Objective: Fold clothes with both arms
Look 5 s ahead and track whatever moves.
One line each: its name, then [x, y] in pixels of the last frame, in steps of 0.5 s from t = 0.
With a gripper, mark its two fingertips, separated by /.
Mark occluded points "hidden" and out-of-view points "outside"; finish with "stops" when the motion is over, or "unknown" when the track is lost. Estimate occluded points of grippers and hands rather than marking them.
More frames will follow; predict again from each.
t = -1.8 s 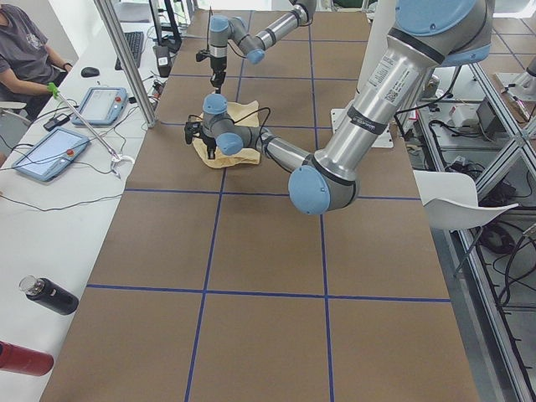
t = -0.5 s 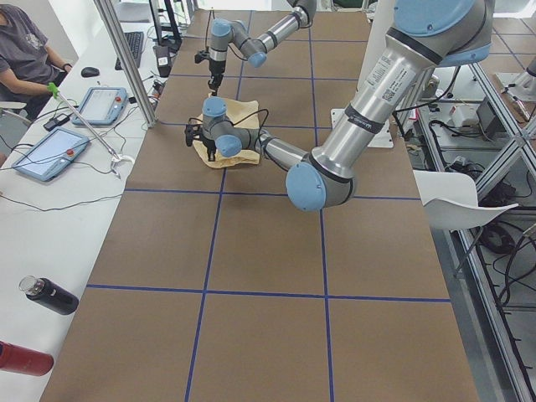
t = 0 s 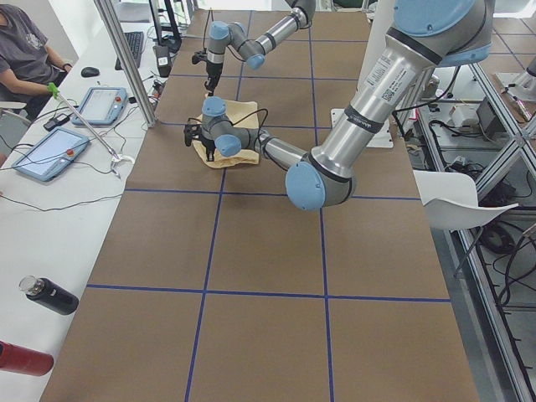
robot's left gripper: [210, 160]/[210, 159] [208, 160]/[208, 159] [206, 162]/[206, 153] [205, 159]/[206, 141] [209, 153]/[209, 136] [209, 151]/[210, 133] [213, 147]/[214, 129] stops
robot's right gripper: [212, 96]/[212, 96] [212, 97]/[212, 97] [212, 97]/[213, 97] [213, 95]/[218, 92] [230, 89]/[236, 85] [241, 96]/[248, 91] [245, 101]/[252, 96] [248, 106]/[255, 100] [250, 107]/[256, 102] [250, 107]/[254, 103] [250, 106]/[251, 105]

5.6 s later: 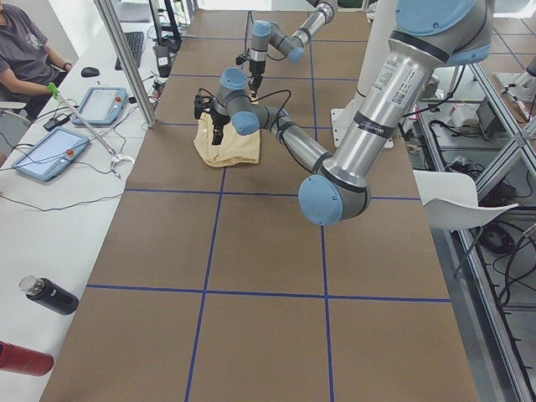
pale yellow garment: [229, 133] [242, 121] [259, 110] [276, 103] [292, 99] [303, 97] stops
robot's left gripper: [214, 144]/[215, 126] [214, 144]/[215, 126] [214, 145]/[215, 127] [215, 149]/[215, 131] [215, 149]/[215, 131] [215, 148]/[215, 130] [217, 145]/[217, 127] [253, 127]/[252, 108] [282, 122]/[280, 103] [298, 128]/[296, 110] [300, 130]/[297, 113]
robot's right gripper: [254, 98]/[254, 98] [265, 85]/[265, 85] [283, 75]/[283, 75] [314, 77]/[314, 76] [336, 75]/[336, 75] [344, 74]/[344, 74] [332, 75]/[333, 69] [303, 70]/[305, 66] [286, 66]/[287, 62] [280, 66]/[280, 61] [278, 67]/[278, 62]

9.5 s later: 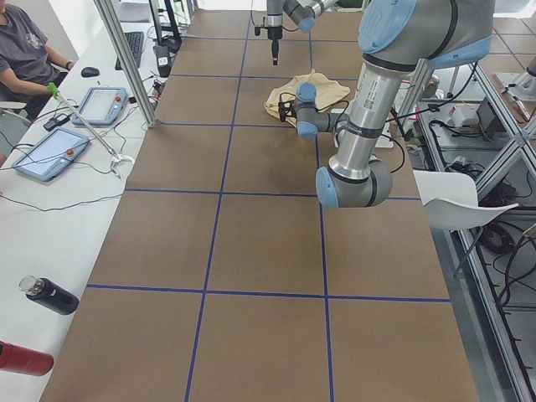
pale yellow garment: [307, 97] [307, 97] [307, 98] [305, 99] [303, 100] [299, 103] [291, 107] [284, 111] [274, 115] [266, 117] [262, 118]
robot's left gripper: [298, 130]/[296, 116] [299, 129]/[298, 117] [300, 120]/[299, 119] [300, 118]/[300, 118] [287, 120]/[287, 120] [276, 126]/[276, 126] [262, 128]/[262, 128] [249, 129]/[249, 129] [235, 132]/[235, 132] [226, 132]/[226, 132] [221, 130]/[221, 130]

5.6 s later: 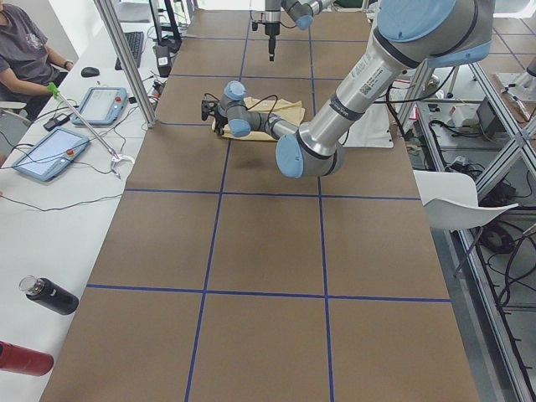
robot's left gripper: [216, 132]/[216, 131] [215, 132]/[215, 131] [211, 134]/[212, 119] [213, 141]/[215, 124] [219, 151]/[222, 133] stops
robot's right gripper: [273, 62]/[273, 57] [272, 62]/[273, 57] [269, 64]/[269, 60] [268, 76]/[268, 70] [274, 92]/[273, 83] [283, 104]/[281, 93] [287, 109]/[285, 98] [287, 110]/[285, 98] [287, 108]/[285, 96] stops

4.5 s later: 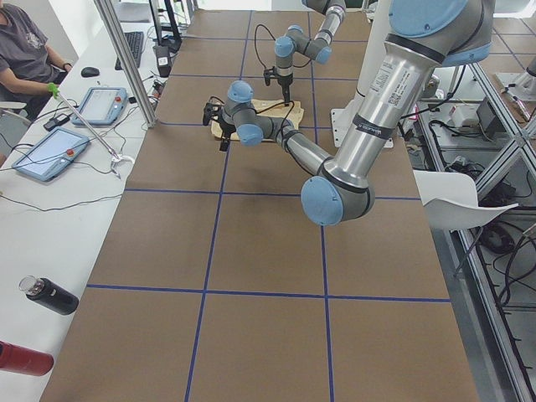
robot's left gripper: [222, 150]/[225, 132] [222, 150]/[225, 132] [223, 149]/[226, 131] [224, 149]/[226, 131] [223, 150]/[226, 132] [223, 150]/[226, 133] [223, 150]/[226, 132] [223, 149]/[226, 131] [224, 148]/[226, 130] [224, 142]/[228, 124] [225, 136]/[228, 117]
robot's right gripper: [288, 106]/[286, 94] [288, 105]/[286, 93] [288, 102]/[286, 90] [279, 98]/[277, 87] [261, 104]/[259, 93] [255, 107]/[252, 96] [252, 104]/[250, 92] [247, 96]/[246, 85] [246, 92]/[244, 81] [244, 93]/[241, 83] [238, 97]/[236, 86]

